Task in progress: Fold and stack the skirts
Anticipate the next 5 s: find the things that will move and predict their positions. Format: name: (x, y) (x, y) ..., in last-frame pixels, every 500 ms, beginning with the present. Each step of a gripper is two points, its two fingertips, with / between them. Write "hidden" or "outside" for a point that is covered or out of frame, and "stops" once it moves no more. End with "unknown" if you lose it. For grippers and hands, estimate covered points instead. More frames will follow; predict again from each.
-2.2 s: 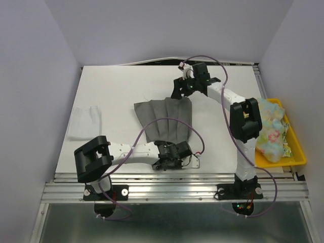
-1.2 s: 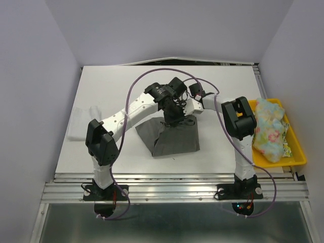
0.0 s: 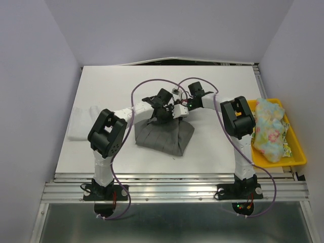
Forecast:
grey pleated skirt: (164, 135) (163, 133) (165, 131) (167, 128) (169, 127) (170, 127) (170, 127) (171, 125) stops
robot's left gripper: (166, 120)/(167, 122) (166, 97)/(169, 103) (160, 117)/(163, 119) (159, 120)/(163, 121) (122, 86)/(139, 89) (108, 116)/(121, 108) (114, 126)/(126, 118) (128, 131)/(139, 124) (144, 132)/(154, 127) (150, 132)/(157, 126) (152, 133)/(159, 127)
robot's right gripper: (169, 122)/(171, 119) (183, 105)/(189, 102) (168, 113)/(171, 111) (173, 128)/(176, 128) (164, 103)/(174, 99) (140, 122)/(150, 114) (147, 125)/(151, 122) (151, 120)/(151, 120) (149, 115)/(149, 115) (149, 119)/(149, 119) (148, 120)/(148, 120)

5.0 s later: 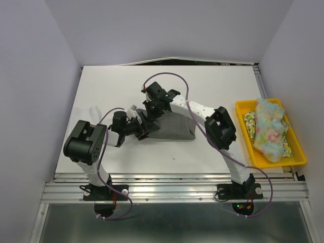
grey pleated skirt: (170, 124) (170, 123) (170, 123) (170, 120) (168, 116) (166, 111) (165, 110) (164, 111) (156, 115) (124, 114) (102, 114)
robot's left gripper: (152, 133)/(159, 127) (154, 133)/(159, 128) (155, 131)/(159, 126) (156, 126)/(161, 120) (153, 118)/(160, 112) (152, 109)/(158, 106) (149, 109)/(155, 109) (151, 107)/(155, 106) (143, 114)/(144, 114) (108, 111)/(110, 111) (86, 112)/(88, 112)
robot's right gripper: (148, 120)/(148, 120) (145, 119)/(157, 114) (167, 102)/(177, 97) (175, 112)/(178, 110) (173, 109)/(176, 107) (173, 108)/(176, 105) (174, 106)/(176, 103) (173, 106)/(175, 103) (170, 111)/(181, 100) (175, 107)/(188, 98) (177, 111)/(190, 102)

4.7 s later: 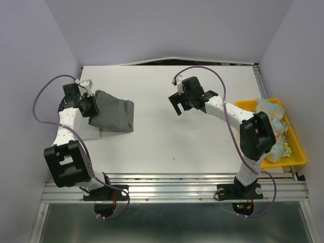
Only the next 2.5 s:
grey pleated skirt: (112, 113) (96, 114) (91, 116) (88, 118) stops
robot's left gripper: (97, 112)/(99, 112) (82, 112)/(84, 112) (72, 117)/(77, 116) (51, 112)/(67, 110) (82, 96)/(101, 103) (129, 101)/(144, 108)
robot's right gripper: (176, 109)/(190, 100) (176, 111)/(190, 102) (177, 113)/(191, 104) (178, 113)/(191, 104) (183, 113)/(197, 106) (197, 124)/(211, 120)

